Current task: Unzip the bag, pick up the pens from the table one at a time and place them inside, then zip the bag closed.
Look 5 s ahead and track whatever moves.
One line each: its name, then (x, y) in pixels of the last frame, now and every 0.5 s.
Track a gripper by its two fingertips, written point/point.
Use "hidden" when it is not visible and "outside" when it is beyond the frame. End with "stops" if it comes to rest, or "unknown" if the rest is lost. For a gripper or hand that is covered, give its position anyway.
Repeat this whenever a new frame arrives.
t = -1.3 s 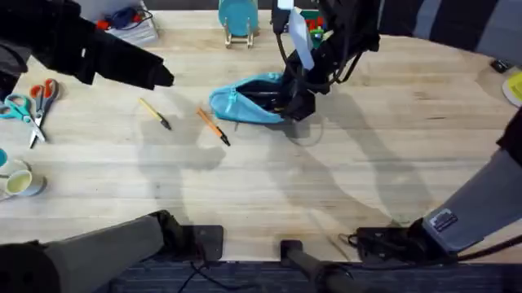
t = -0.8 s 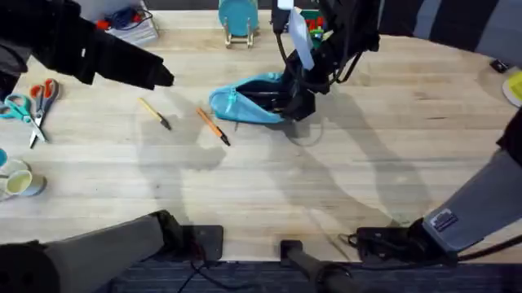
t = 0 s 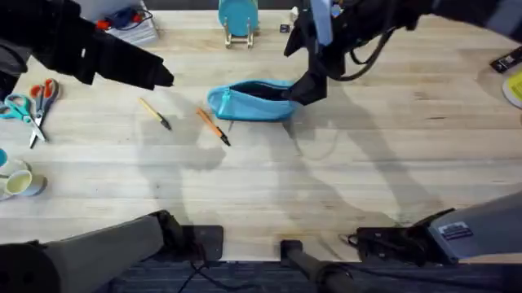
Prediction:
robot's left gripper: (135, 58)/(170, 76) (135, 58)/(170, 76) (135, 59)/(170, 75) (134, 60)/(170, 74) (128, 66)/(166, 77) (99, 56)/(145, 51) (113, 46)/(154, 30) (95, 72)/(136, 45) (111, 97)/(142, 69) (134, 124)/(159, 98) (135, 125)/(159, 99)
robot's right gripper: (282, 92)/(285, 55) (292, 82)/(296, 34) (306, 83)/(314, 33) (325, 105)/(342, 66) stops

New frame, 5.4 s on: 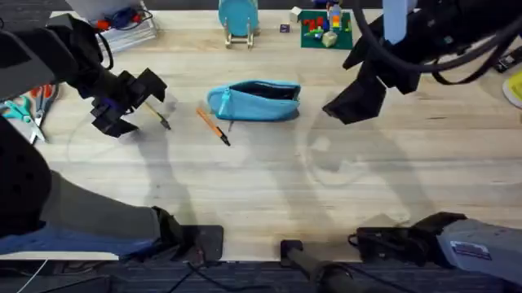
yellow pen: (155, 114) (149, 117) (142, 109) (136, 93) (126, 66) (151, 52) (183, 52) (216, 54) (248, 57) (258, 54) (262, 57)
robot's left gripper: (135, 126)/(159, 101) (141, 117)/(144, 115) (144, 115)/(144, 115) (142, 96)/(142, 96) (123, 61)/(123, 61) (149, 46)/(149, 46) (183, 35)/(183, 35) (224, 45)/(224, 45) (250, 57)/(250, 57) (261, 53)/(261, 53) (263, 56)/(263, 56)

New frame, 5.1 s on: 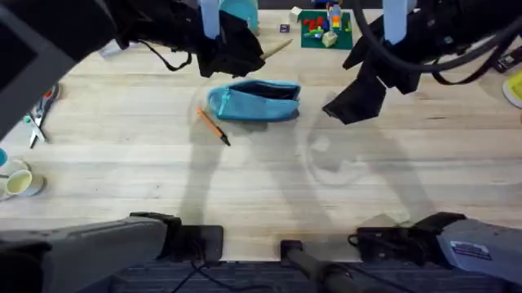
yellow pen: (263, 58) (264, 64) (264, 75) (266, 86) (268, 95) stops
robot's left gripper: (264, 58)/(264, 58) (267, 66)/(267, 66) (267, 74)/(267, 74) (268, 86)/(268, 86) (265, 77)/(270, 96) (264, 71)/(272, 100) (258, 56)/(269, 85) (240, 50)/(258, 75) (217, 55)/(242, 82) (194, 76)/(230, 95) (169, 88)/(217, 95)

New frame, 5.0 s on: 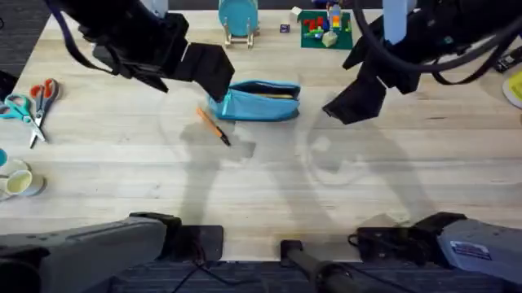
robot's left gripper: (169, 88)/(217, 95) (150, 105)/(202, 98) (153, 128)/(195, 97) (161, 140)/(197, 108) (171, 142)/(205, 115) (178, 136)/(210, 113) (184, 143)/(215, 124) (186, 139)/(217, 120) (187, 140)/(218, 122) (190, 142)/(218, 125) (207, 133)/(208, 132)

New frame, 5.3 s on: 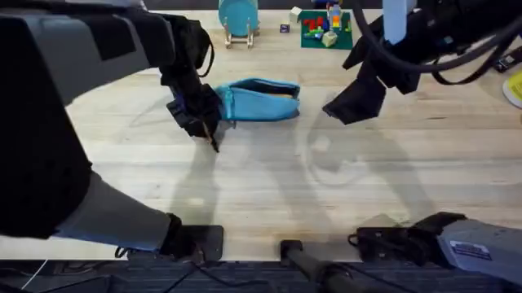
orange pen: (206, 131) (201, 124) (194, 118) (192, 102) (188, 72) (201, 50) (229, 40) (245, 45) (258, 54) (262, 64) (263, 74)
robot's left gripper: (207, 133)/(207, 133) (204, 132)/(204, 131) (195, 116)/(195, 116) (191, 108)/(191, 108) (185, 70)/(186, 70) (190, 62)/(191, 62) (223, 47)/(223, 47) (242, 47)/(242, 47) (252, 53)/(252, 53) (253, 67)/(253, 67) (255, 75)/(255, 75)

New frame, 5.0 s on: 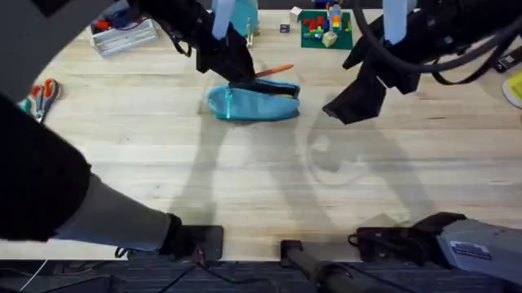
orange pen: (263, 74) (266, 79) (266, 87) (266, 93) stops
robot's left gripper: (255, 75)/(255, 75) (260, 79)/(260, 79) (261, 87)/(261, 87) (261, 87)/(261, 87) (260, 73)/(262, 102) (261, 73)/(264, 102) (259, 46)/(266, 81) (231, 6)/(254, 50) (188, 4)/(224, 41) (174, 33)/(203, 68) (163, 62)/(185, 98)

